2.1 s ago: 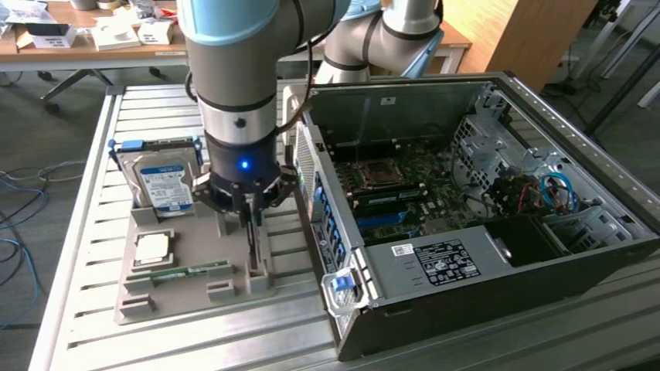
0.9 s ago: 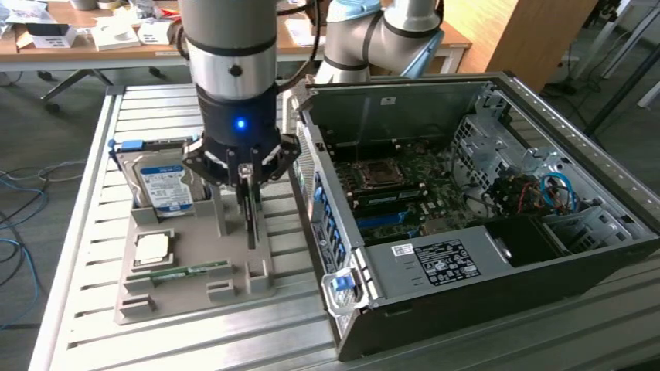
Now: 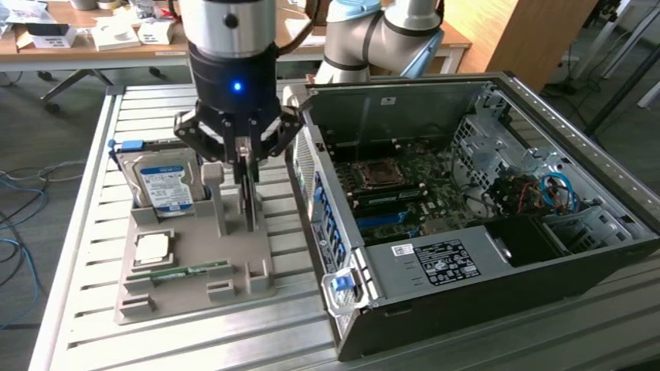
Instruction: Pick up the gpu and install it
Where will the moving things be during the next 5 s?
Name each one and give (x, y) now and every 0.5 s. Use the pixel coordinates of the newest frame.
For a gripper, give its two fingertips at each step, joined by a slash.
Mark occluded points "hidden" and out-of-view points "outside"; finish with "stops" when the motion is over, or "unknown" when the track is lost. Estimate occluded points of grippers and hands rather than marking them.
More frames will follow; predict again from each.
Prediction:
graphics card: (246, 192) (246, 182) (245, 173) (244, 164) (244, 158) (244, 153) (243, 147) (242, 141) (242, 137) (246, 135) (254, 134)
gripper: (255, 177)/(242, 179) (254, 168)/(241, 170) (253, 158)/(239, 159) (253, 150)/(238, 152) (252, 143)/(237, 144) (251, 138)/(236, 139) (251, 135)/(236, 136) (251, 129)/(235, 131) (250, 125)/(235, 126) (251, 125)/(235, 126) (262, 124)/(246, 125)

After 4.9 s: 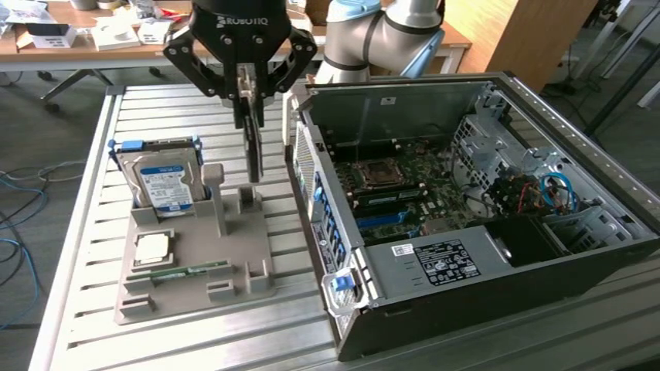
graphics card: (251, 134) (268, 132) (287, 130) (306, 128) (325, 126) (342, 124) (359, 122) (375, 121) (388, 119) (401, 117) (413, 116)
gripper: (259, 124)/(243, 125) (275, 122)/(259, 124) (293, 121)/(278, 122) (310, 119)/(296, 120) (328, 117)/(314, 118) (346, 115)/(333, 116) (364, 114)/(351, 114) (380, 112)/(367, 113) (395, 111)/(383, 111) (408, 109)/(395, 110) (419, 108)/(407, 109)

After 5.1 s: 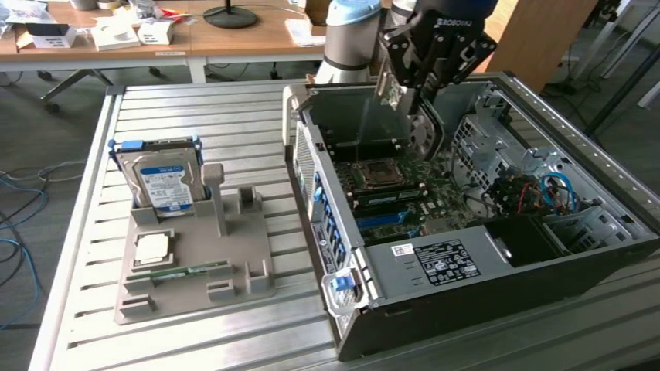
graphics card: (416, 115) (425, 114) (436, 113) (448, 111) (458, 110) stops
gripper: (421, 108)/(409, 109) (431, 107)/(419, 108) (445, 106)/(433, 106) (454, 105)/(443, 106) (464, 104)/(453, 105) (474, 103)/(463, 104) stops

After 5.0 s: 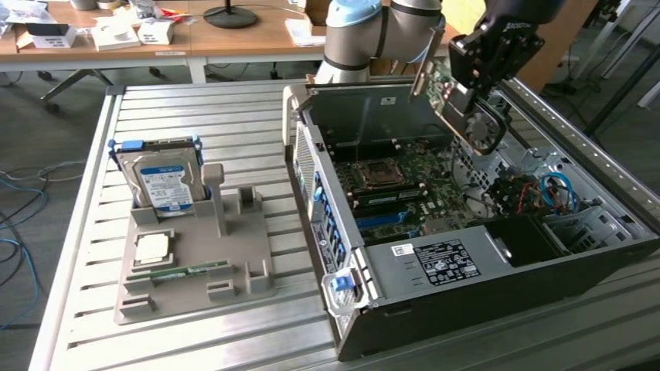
graphics card: (462, 109) (460, 109) (458, 109) (456, 109) (454, 110) (453, 111) (451, 112) (450, 113) stops

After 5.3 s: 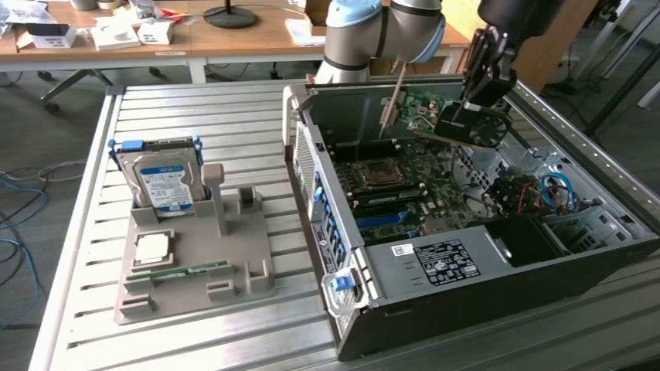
graphics card: (445, 117) (445, 119) (445, 120) (445, 122) (446, 123) (446, 124) (446, 125) (446, 126) (446, 128) stops

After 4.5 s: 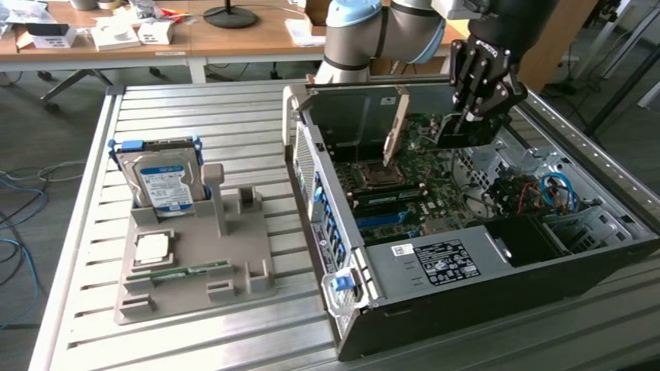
graphics card: (445, 130) (443, 132) (443, 132) (442, 133) (439, 136) (435, 139) (432, 142) (429, 146) (426, 151) (423, 156) (420, 161)
gripper: (456, 121)/(462, 128) (455, 124)/(460, 131) (455, 124)/(460, 131) (453, 124)/(458, 132) (447, 125)/(453, 133) (445, 128)/(450, 135) (441, 133)/(446, 141) (439, 138)/(444, 146) (436, 143)/(441, 150) (433, 148)/(438, 155) (430, 152)/(435, 160)

